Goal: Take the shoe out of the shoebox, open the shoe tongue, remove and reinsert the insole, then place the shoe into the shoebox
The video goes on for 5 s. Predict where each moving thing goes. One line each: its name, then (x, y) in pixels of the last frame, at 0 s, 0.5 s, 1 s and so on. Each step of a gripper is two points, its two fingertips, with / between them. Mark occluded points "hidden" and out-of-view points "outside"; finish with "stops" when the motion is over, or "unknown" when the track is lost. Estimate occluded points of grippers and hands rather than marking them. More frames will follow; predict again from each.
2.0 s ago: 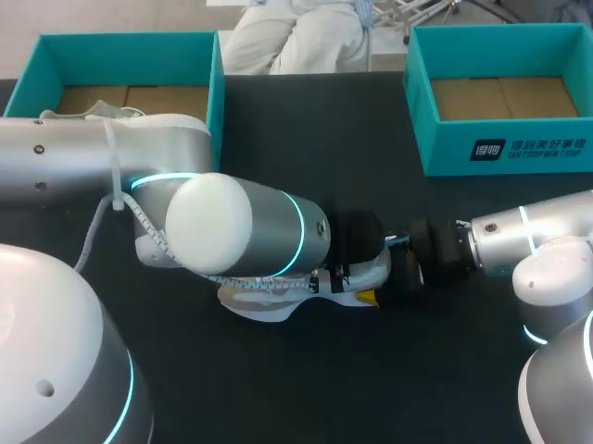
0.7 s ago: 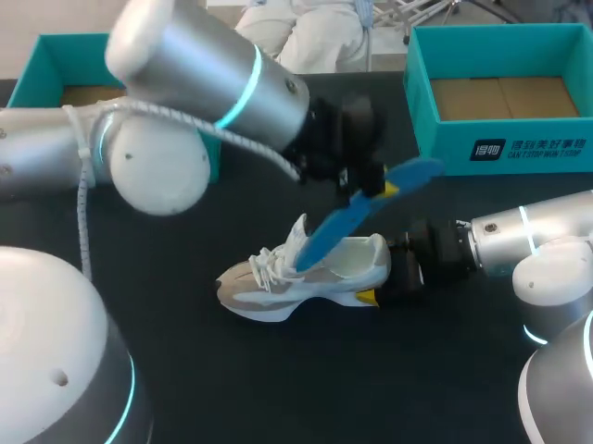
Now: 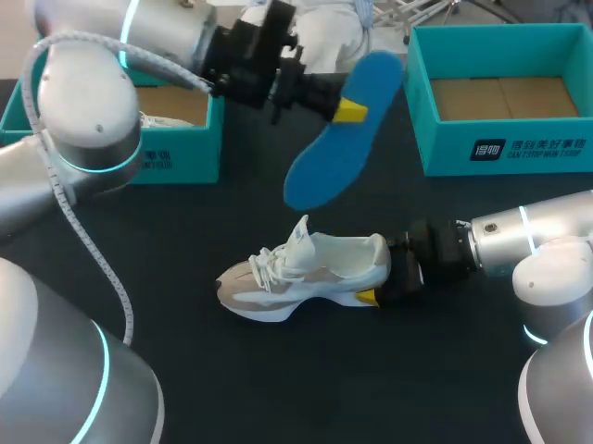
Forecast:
blue and black insole: (344, 135) (342, 122) (344, 112) (361, 120) (370, 135) (373, 142) stops
robot's left gripper: (363, 117)/(362, 119) (349, 114)/(349, 116) (363, 79)/(363, 81) (371, 76)/(371, 76) (375, 85)/(374, 84) (379, 93)/(379, 92) stops
robot's right gripper: (356, 300)/(356, 264) (356, 300)/(356, 264) (356, 300)/(356, 264) (356, 300)/(356, 264) (356, 300)/(356, 264) (356, 300)/(356, 264) (356, 302)/(355, 264) (360, 299)/(361, 260) (376, 296)/(377, 258) (394, 290)/(396, 251) (391, 290)/(399, 249)

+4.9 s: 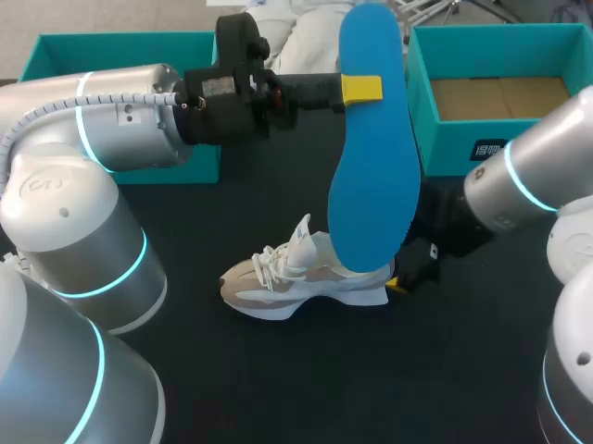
robot's right gripper: (392, 289)/(399, 249) (390, 287)/(398, 247) (389, 283)/(392, 240) (384, 278)/(385, 234) (379, 275)/(377, 230) (376, 276)/(374, 231) (360, 259)/(356, 215) (351, 271)/(347, 230) (346, 265)/(343, 242) (352, 263)/(352, 261) (357, 277)/(359, 275)

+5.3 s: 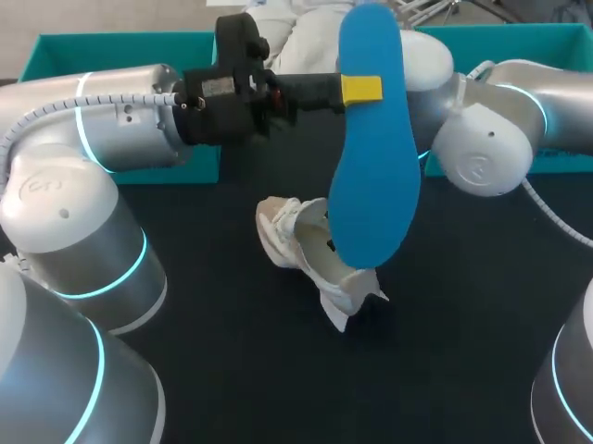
robot's right gripper: (359, 275)/(362, 274) (346, 281)/(349, 281) (347, 295)/(349, 295) (346, 302)/(350, 302) (329, 288)/(368, 296) (328, 280)/(374, 293) (332, 265)/(373, 282) (357, 245)/(386, 269) (372, 242)/(390, 271) (380, 213)/(394, 248) (380, 186)/(390, 221)

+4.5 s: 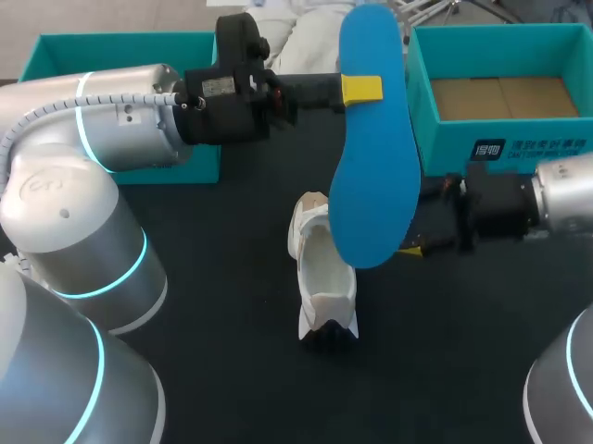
blue and black insole: (374, 142) (374, 142) (374, 142) (374, 142) (368, 134) (344, 117) (324, 108) (306, 126) (291, 151) (289, 144) (299, 180)
robot's left gripper: (380, 94)/(380, 93) (380, 94)/(380, 93) (380, 94)/(380, 93) (380, 94)/(380, 93) (379, 97)/(378, 96) (346, 96)/(346, 97) (333, 101)/(332, 104) (304, 131)/(304, 135) (290, 161)/(290, 165) (290, 166)/(290, 168) (299, 215)/(299, 216)
robot's right gripper: (380, 213)/(394, 248) (380, 186)/(390, 221) (385, 175)/(389, 205) (385, 163)/(384, 197) stops

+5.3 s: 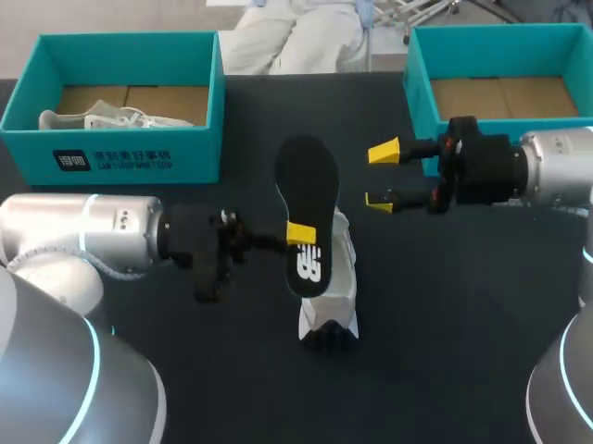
blue and black insole: (308, 215) (336, 220) (346, 214) (343, 208) (346, 209) (348, 213) (345, 217) (341, 220) (337, 221) stops
robot's left gripper: (314, 242)/(314, 243) (346, 251)/(346, 252) (355, 239)/(355, 240) (352, 236)/(352, 237) (320, 215)/(319, 231) (309, 184)/(294, 219) (322, 172)/(295, 212) (346, 161)/(300, 200) (359, 166)/(300, 191) (364, 157)/(300, 172) (372, 160)/(309, 166)
robot's right gripper: (367, 164)/(365, 201) (347, 173)/(347, 201) (339, 187)/(339, 200) (333, 192)/(333, 194) (336, 195)/(336, 197) (338, 200)/(338, 202) (331, 212)/(331, 214) (327, 210)/(327, 211) (326, 208)/(326, 210) stops

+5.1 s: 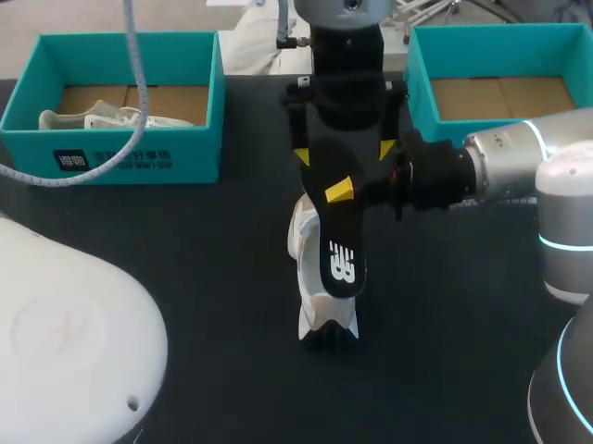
blue and black insole: (337, 216) (341, 217) (344, 219) (347, 216) (353, 216) (350, 217) (346, 216) (342, 216) (338, 215) (323, 220) (309, 224)
robot's left gripper: (374, 158)/(310, 165) (380, 152)/(316, 161) (359, 157)/(296, 175) (345, 162)/(288, 187) (325, 148)/(280, 186) (298, 146)/(268, 191) (284, 152)/(274, 199) (275, 159)/(279, 203) (282, 175)/(286, 217) (299, 176)/(302, 211) (312, 187)/(313, 204)
robot's right gripper: (326, 203)/(326, 205) (327, 203)/(327, 205) (333, 205)/(333, 207) (336, 202)/(336, 203) (343, 202)/(343, 204) (341, 203)/(341, 205) (339, 203)/(339, 205) (336, 203)/(337, 205) (329, 201)/(329, 202) (309, 208)/(309, 210) (299, 209)/(299, 210)

